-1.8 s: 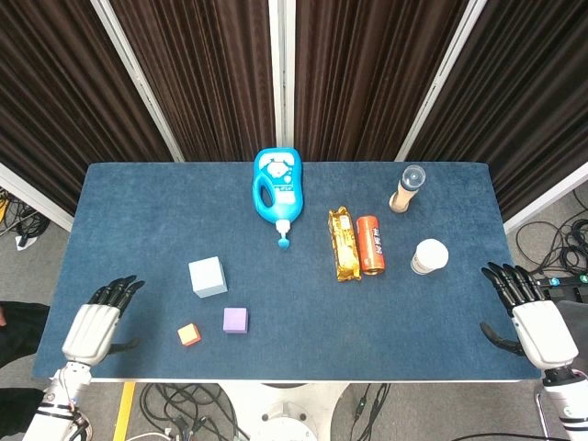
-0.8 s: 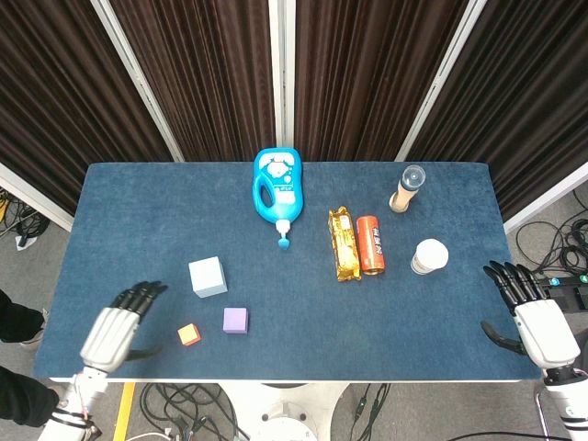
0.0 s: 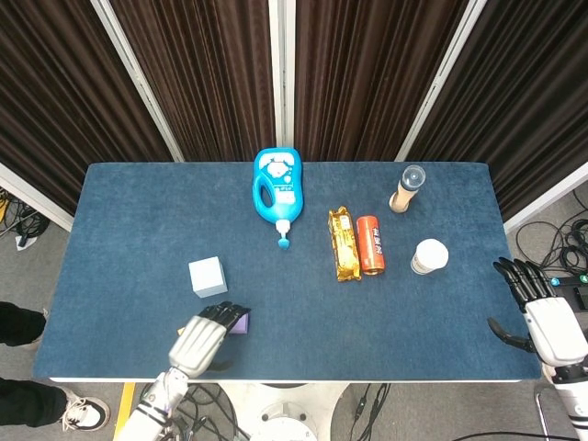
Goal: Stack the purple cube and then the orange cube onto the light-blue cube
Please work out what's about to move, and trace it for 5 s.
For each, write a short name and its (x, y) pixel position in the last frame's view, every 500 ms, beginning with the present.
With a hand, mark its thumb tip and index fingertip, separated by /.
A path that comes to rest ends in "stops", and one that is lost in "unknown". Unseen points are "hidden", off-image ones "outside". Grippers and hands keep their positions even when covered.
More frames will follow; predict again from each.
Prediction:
purple cube: (236, 321) (236, 321) (236, 321) (236, 321) (236, 322) (223, 306) (219, 291) (215, 277) (206, 269) stops
left robot hand: (231, 363)/(250, 310) (233, 347)/(252, 302) (231, 344)/(250, 301) (230, 340)/(249, 300) (230, 338)/(246, 303) (222, 323)/(231, 288) (219, 306)/(229, 272) (216, 291)/(228, 259) (207, 282)/(218, 251) (207, 283)/(216, 252) (202, 285)/(214, 243)

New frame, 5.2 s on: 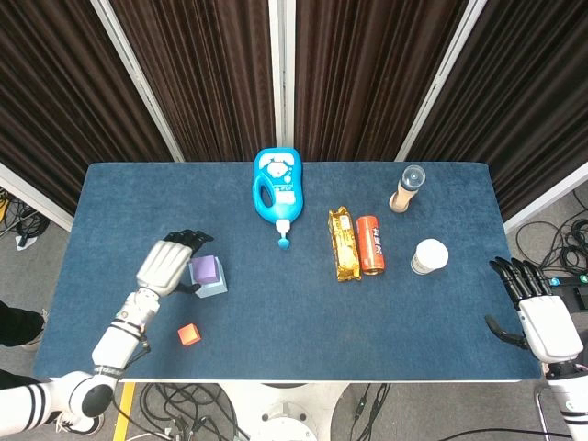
orange cube: (189, 334) (189, 334) (189, 334) (189, 334) (189, 334) (189, 334) (188, 334) (180, 330) (164, 311) (164, 266) (194, 266)
left robot hand: (200, 286)/(213, 239) (149, 311)/(158, 270) (166, 349)/(177, 310) (186, 354)/(193, 316) (190, 349)/(193, 312) (193, 347)/(195, 311) (193, 345)/(195, 313) (183, 340)/(184, 311) (167, 322)/(168, 292) (168, 277)/(169, 247) (198, 276)/(204, 247)

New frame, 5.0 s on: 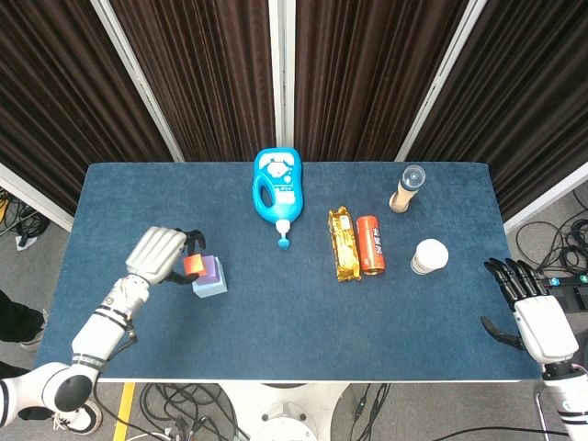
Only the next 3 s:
left robot hand: (198, 276)/(204, 247) (209, 276)/(216, 249) (208, 274)/(216, 248) (208, 275)/(215, 249) (208, 274)/(216, 247) (198, 282)/(216, 234) (116, 285)/(115, 232)

